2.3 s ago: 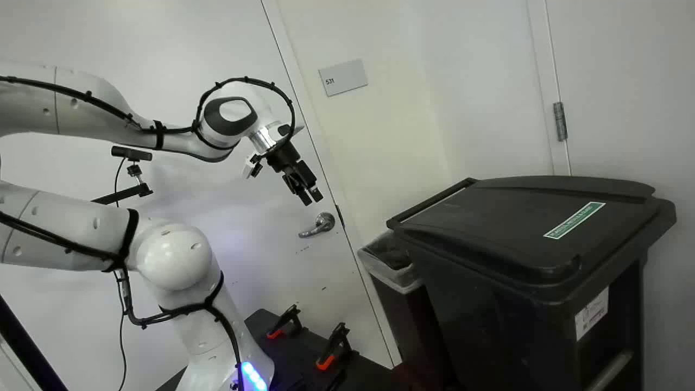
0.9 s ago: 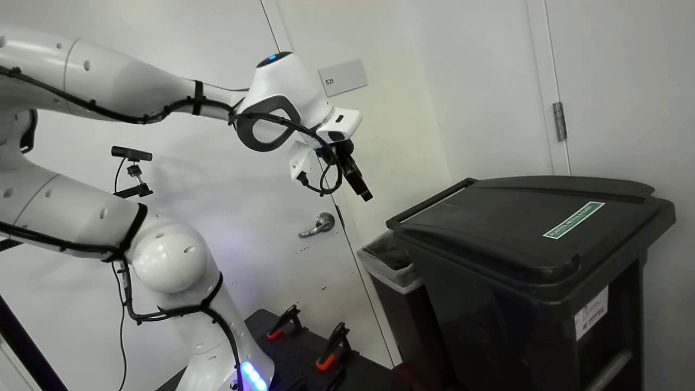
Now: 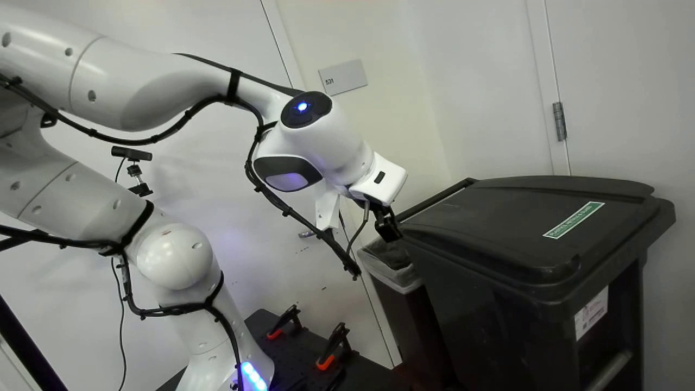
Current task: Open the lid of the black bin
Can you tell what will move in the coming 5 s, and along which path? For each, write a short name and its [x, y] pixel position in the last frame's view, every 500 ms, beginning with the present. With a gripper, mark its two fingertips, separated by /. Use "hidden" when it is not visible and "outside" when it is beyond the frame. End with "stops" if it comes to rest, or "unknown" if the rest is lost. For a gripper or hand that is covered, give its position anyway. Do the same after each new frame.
gripper: [400, 237]/[392, 204] [412, 239]/[408, 201] [449, 270]/[456, 224] [492, 277]/[497, 230] [501, 274]/[504, 227] [514, 270]/[511, 221] [509, 265]/[503, 219] [494, 269]/[489, 226] [521, 274]/[513, 227] [532, 285]/[523, 237] [490, 264]/[483, 225]

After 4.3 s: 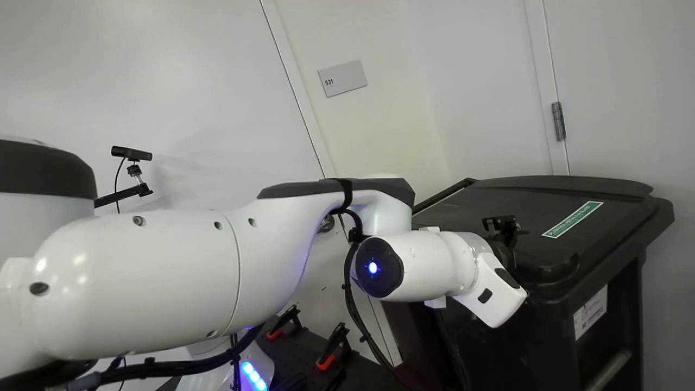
black bin lid: [521, 223] [521, 223] [521, 223] [521, 222] [521, 220] [520, 212] [506, 172] [480, 138] [474, 133] [464, 128] [451, 122]
gripper: [533, 285]/[525, 236] [513, 276]/[505, 231] [485, 257]/[479, 219] [503, 255]/[497, 221] [506, 250]/[504, 236] [499, 238]/[498, 231] [463, 179]/[462, 177] [425, 136]/[424, 134] [422, 133]/[421, 131] [414, 123]/[413, 122] [394, 108]/[393, 108]

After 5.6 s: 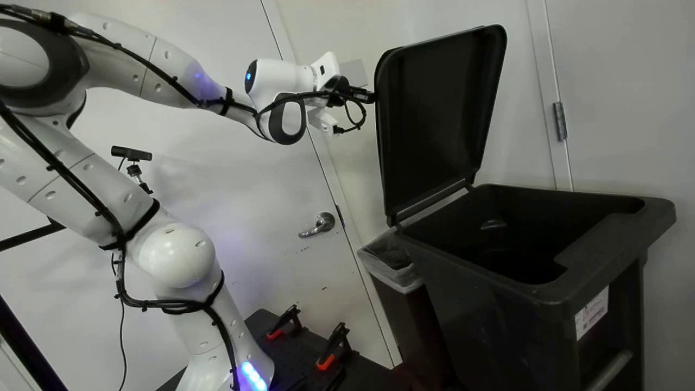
black bin lid: [437, 116] [428, 116] [426, 116] [421, 118] [413, 121] [408, 126] [406, 130] [403, 136] [400, 143] [398, 147] [396, 149]
gripper: [382, 98]/[381, 98] [374, 98]/[373, 97] [373, 97]/[372, 97] [366, 96]/[365, 96] [355, 98]/[355, 98] [348, 103]/[348, 103] [346, 106]/[346, 107] [344, 108]/[344, 108] [337, 119]/[336, 120] [334, 129]/[334, 129] [337, 131]/[334, 138]

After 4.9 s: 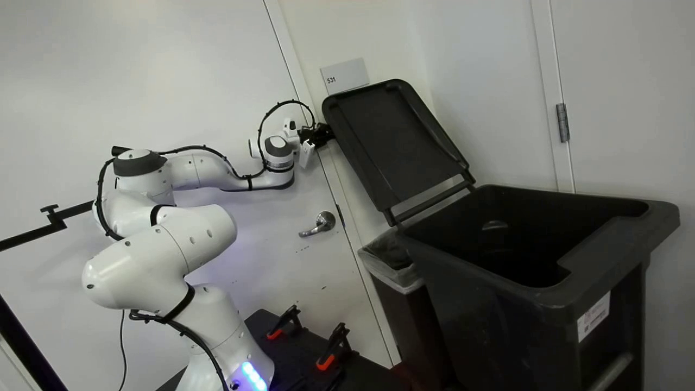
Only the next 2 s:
gripper: [337, 130]/[335, 135] [330, 131]/[327, 145] [321, 129]/[317, 146] [320, 128]/[314, 145] [322, 123]/[312, 137]

